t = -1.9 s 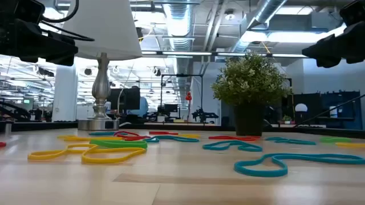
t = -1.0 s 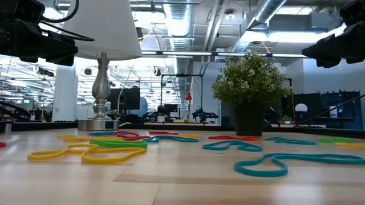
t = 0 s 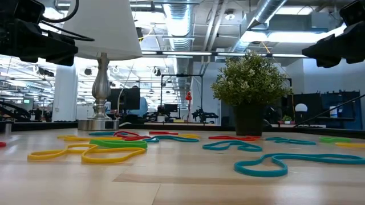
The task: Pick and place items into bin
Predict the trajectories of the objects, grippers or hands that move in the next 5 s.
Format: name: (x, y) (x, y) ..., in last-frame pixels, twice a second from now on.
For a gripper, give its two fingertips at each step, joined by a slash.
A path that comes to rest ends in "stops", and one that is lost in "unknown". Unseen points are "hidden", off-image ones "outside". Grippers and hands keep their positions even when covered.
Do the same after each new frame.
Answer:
robot's left gripper: (76, 48)/(69, 47) (76, 49)/(69, 47) (76, 48)/(69, 45) (71, 54)/(66, 47) (52, 17)/(44, 7) (17, 40)/(2, 32) outside outside (2, 138)/outside (27, 134)/outside (11, 158)/outside
robot's right gripper: (309, 51)/(303, 53) (309, 51)/(303, 53) (309, 51)/(303, 53) (309, 51)/(303, 53) (309, 51)/(303, 53) (308, 40)/(302, 45) (308, 34)/(302, 39) (308, 34)/(302, 39) (308, 33)/(302, 40) (304, 36)/(299, 42) (303, 38)/(298, 44)

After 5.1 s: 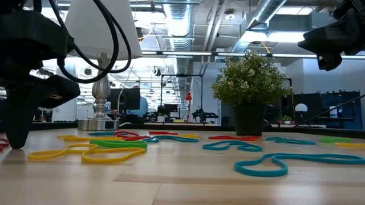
robot's left gripper: (1, 161)/outside outside outside outside outside outside outside outside outside outside (45, 27)/(45, 27)
robot's right gripper: (303, 38)/(298, 44) (303, 41)/(299, 46) (303, 42)/(299, 48) (304, 48)/(299, 53) (304, 49)/(300, 54) (304, 49)/(300, 55) (304, 49)/(300, 55) (305, 51)/(300, 56) (305, 51)/(300, 56) (305, 51)/(300, 56) (303, 37)/(298, 44)

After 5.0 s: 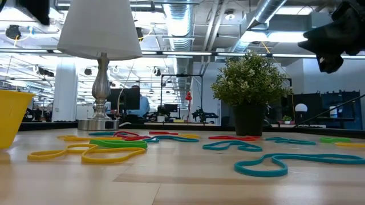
red rubber band: (234, 138) (234, 138) (234, 138) (234, 137) (234, 137) (234, 137) (231, 136) (163, 97) (124, 64) (85, 31) (35, 22)
robot's left gripper: (45, 27)/(45, 27) (77, 13)/(77, 13) (70, 42)/(70, 42) (80, 51)/(79, 50) (81, 53)/(78, 49) (80, 53)/(77, 50) (80, 54)/(77, 51) (79, 57)/(76, 54) stops
robot's right gripper: (303, 37)/(298, 44) (287, 17)/(283, 23) (235, 56)/(236, 60) (218, 122)/(221, 122) (218, 134)/(223, 131) (218, 140)/(222, 138) (211, 131)/(211, 131) (148, 52)/(148, 52) outside outside outside

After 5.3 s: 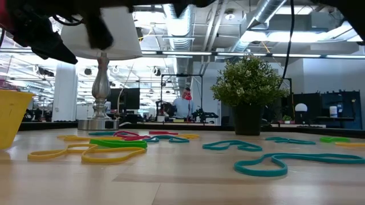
red rubber band: (131, 136) (131, 136) (131, 136) (131, 136) (131, 136) (131, 136) (130, 135) (89, 99) (9, 26) hidden hidden
robot's left gripper: (77, 62)/(75, 59) (77, 62)/(75, 59) (76, 62)/(73, 59) (88, 44)/(86, 38) (125, 92)/(124, 90) (141, 129)/(139, 130) (136, 142)/(135, 143) (119, 102)/(119, 102) outside outside outside
robot's right gripper: outside outside outside/(1, 8) outside outside outside outside outside outside (166, 12)/(167, 18) (163, 28)/(165, 34)

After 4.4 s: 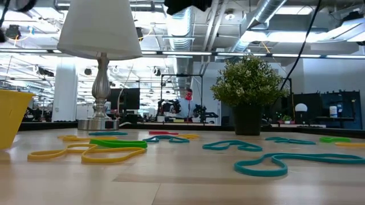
red rubber band: (163, 133) (163, 133) (163, 133) (163, 133) (163, 133) (161, 132) (151, 124) (128, 106) hidden hidden (3, 83)
robot's right gripper: (168, 7)/(170, 13) (163, 28)/(165, 33) (162, 44)/(164, 47) (146, 84)/(149, 86) (152, 130)/(156, 128) (153, 134)/(157, 134) (151, 135)/(152, 135) (100, 41)/(100, 42) outside outside outside

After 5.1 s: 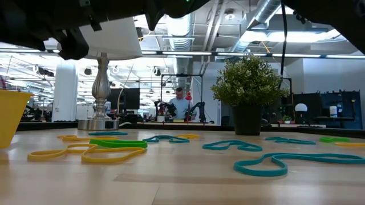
yellow rubber band: (87, 138) (87, 138) (87, 138) (87, 138) (87, 138) (87, 138) (87, 138) (87, 138) (87, 138) (86, 133) (50, 20)
robot's left gripper: outside outside outside outside (53, 17)/(51, 12) (68, 63)/(69, 60) (85, 93)/(83, 88) (85, 143)/(79, 142) (83, 148)/(81, 149) (86, 129)/(86, 129) (37, 3)/(37, 3)
robot's right gripper: outside outside (76, 0)/(85, 18) outside outside/(244, 5) (283, 56)/(277, 68) (288, 55)/(281, 67) stops

